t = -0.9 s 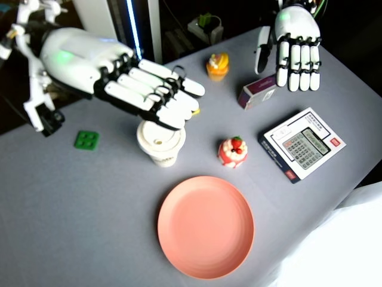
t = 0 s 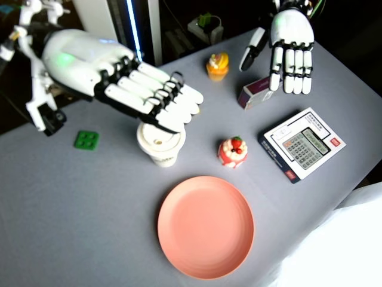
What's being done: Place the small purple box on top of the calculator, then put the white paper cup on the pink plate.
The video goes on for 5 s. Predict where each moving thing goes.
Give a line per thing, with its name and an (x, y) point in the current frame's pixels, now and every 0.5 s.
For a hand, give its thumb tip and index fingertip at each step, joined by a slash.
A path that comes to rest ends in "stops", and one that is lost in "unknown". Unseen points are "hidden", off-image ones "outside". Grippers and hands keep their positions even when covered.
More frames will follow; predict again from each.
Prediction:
small purple box: (259, 91) (257, 90) (255, 88) (271, 86) (297, 93) (312, 114) (307, 131) (306, 136) stops
left robot hand: (150, 94)/(202, 99) (151, 95)/(202, 101) (151, 96)/(202, 102) (153, 97)/(204, 103) (153, 98)/(204, 105) (154, 101)/(204, 107) (154, 102)/(205, 109) (155, 102)/(205, 108) (155, 101)/(202, 105) (161, 110)/(200, 121) (165, 122)/(200, 138)
right robot hand: (242, 70)/(273, 90) (247, 72)/(268, 94) (251, 75)/(263, 98) (268, 74)/(278, 97) (291, 82)/(306, 103) (302, 108)/(320, 126) (298, 122)/(325, 146) (287, 121)/(333, 150) (287, 101)/(343, 120) (291, 78)/(355, 77) (289, 73)/(351, 67)

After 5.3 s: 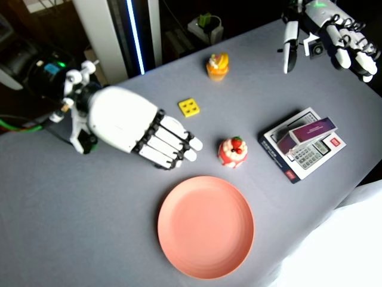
white paper cup: (162, 141) (171, 148) (180, 155) (189, 163) (201, 176) (208, 191) (211, 199) stops
left robot hand: (166, 129)/(201, 148) (174, 137)/(209, 156) (183, 145)/(218, 165) (191, 153)/(227, 173) (204, 168)/(239, 189) (209, 180)/(245, 209) (212, 175)/(255, 220) (216, 160)/(265, 213) (216, 143)/(274, 190) (195, 113)/(259, 140) (154, 62)/(207, 66)
right robot hand: (286, 72)/(347, 67) (286, 74)/(346, 70) (286, 75)/(346, 73) (286, 76)/(345, 76) (285, 76)/(343, 76) (285, 76)/(345, 75) (285, 75)/(345, 74) (285, 75)/(344, 74) (284, 76)/(341, 74) (281, 74)/(339, 74) (286, 63)/(340, 57)

